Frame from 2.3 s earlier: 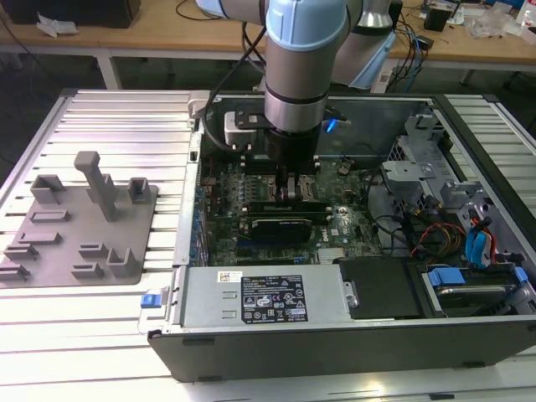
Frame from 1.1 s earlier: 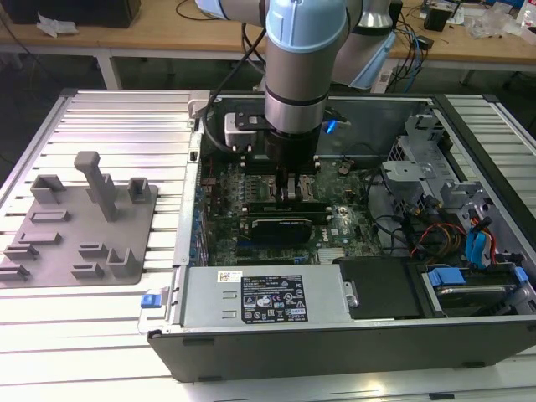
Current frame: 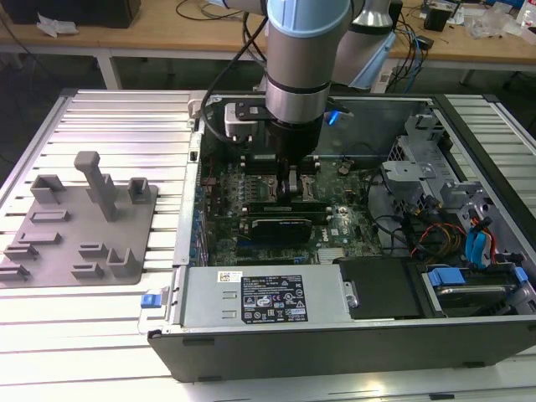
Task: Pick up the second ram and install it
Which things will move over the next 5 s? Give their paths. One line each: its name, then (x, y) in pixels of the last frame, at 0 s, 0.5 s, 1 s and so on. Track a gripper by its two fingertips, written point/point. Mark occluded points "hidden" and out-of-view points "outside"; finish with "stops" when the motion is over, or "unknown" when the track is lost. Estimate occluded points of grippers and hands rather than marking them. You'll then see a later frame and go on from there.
gripper: (278, 211)/(279, 214) (286, 211)/(287, 214) (289, 212)/(289, 212) (289, 211)/(289, 211) (289, 210)/(289, 210) (289, 210)/(289, 210) (289, 210)/(289, 210) (292, 209)/(292, 209) (303, 209)/(303, 209) (316, 210)/(316, 210) (321, 212)/(321, 212)

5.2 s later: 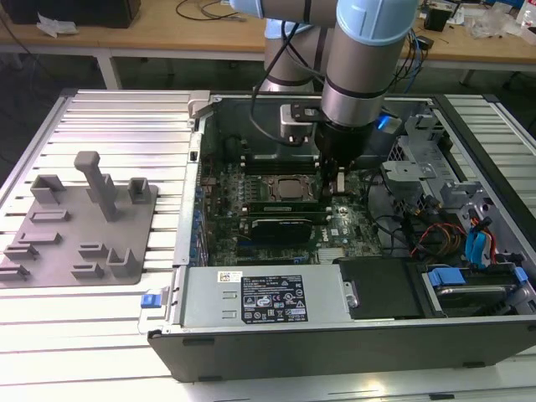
gripper: (320, 213)/(320, 213) (320, 213)/(320, 213) (320, 212)/(320, 212) (320, 214)/(320, 214) (320, 214)/(320, 214) (321, 209)/(321, 209) (307, 209)/(307, 209) (284, 210)/(284, 210) (267, 210)/(267, 210) stops

